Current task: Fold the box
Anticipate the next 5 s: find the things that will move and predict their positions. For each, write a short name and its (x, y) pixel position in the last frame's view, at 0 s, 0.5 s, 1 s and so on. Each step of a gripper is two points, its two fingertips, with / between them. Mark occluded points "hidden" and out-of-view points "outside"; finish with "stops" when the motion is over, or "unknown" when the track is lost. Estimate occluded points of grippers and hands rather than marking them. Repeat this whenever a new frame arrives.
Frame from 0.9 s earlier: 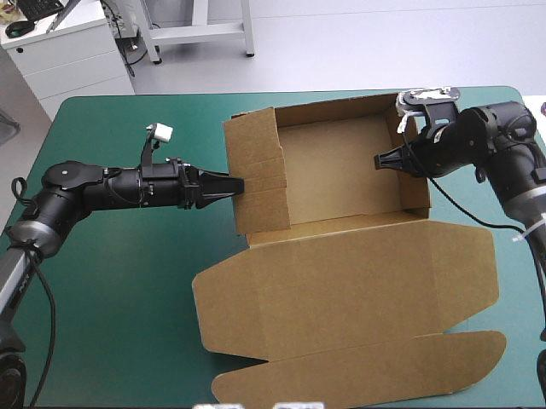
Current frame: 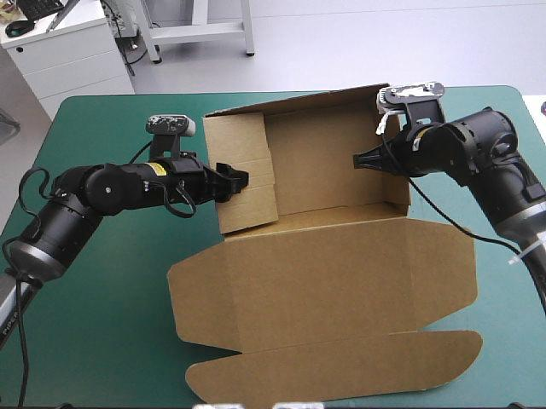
brown cardboard box: (323, 252) (307, 248) (303, 254) (302, 262) (309, 272) (311, 275) stops
left gripper: (248, 176)/(245, 182) (240, 168)/(229, 175) (236, 168)/(225, 172) (235, 171)/(225, 172) (240, 190)/(232, 190) (239, 201)/(230, 201) (242, 200)/(221, 197) (241, 166)/(205, 160) (209, 167)/(185, 178) (158, 250)/(157, 298) (155, 278)/(154, 332)
right gripper: (388, 159)/(398, 158) (380, 158)/(390, 157) (380, 165)/(390, 164) (380, 174)/(390, 174) (377, 190)/(385, 189) (371, 195)/(382, 193) (363, 188)/(389, 183) (371, 155)/(415, 149) (382, 132)/(425, 126) (361, 147)/(407, 140) (349, 171)/(393, 165)

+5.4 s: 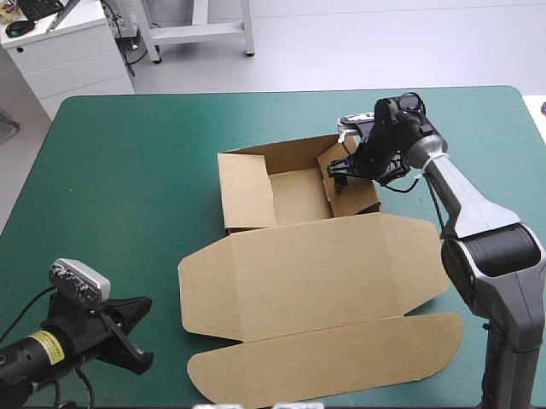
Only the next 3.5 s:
brown cardboard box: (313, 272) (311, 272) (371, 231) (453, 208) (455, 219) stops
left gripper: (152, 300)/(152, 358) (152, 297)/(153, 355) (153, 294)/(154, 352) (155, 292)/(155, 350) (156, 290)/(156, 350) (156, 293)/(155, 353) (148, 300)/(147, 369) (139, 308)/(139, 384)
right gripper: (340, 190)/(382, 183) (356, 188)/(366, 186) (424, 153)/(433, 152) (530, 153)/(541, 155) (532, 167)/(544, 171) (521, 166)/(539, 172) (486, 232)/(506, 213) (450, 298)/(473, 254)

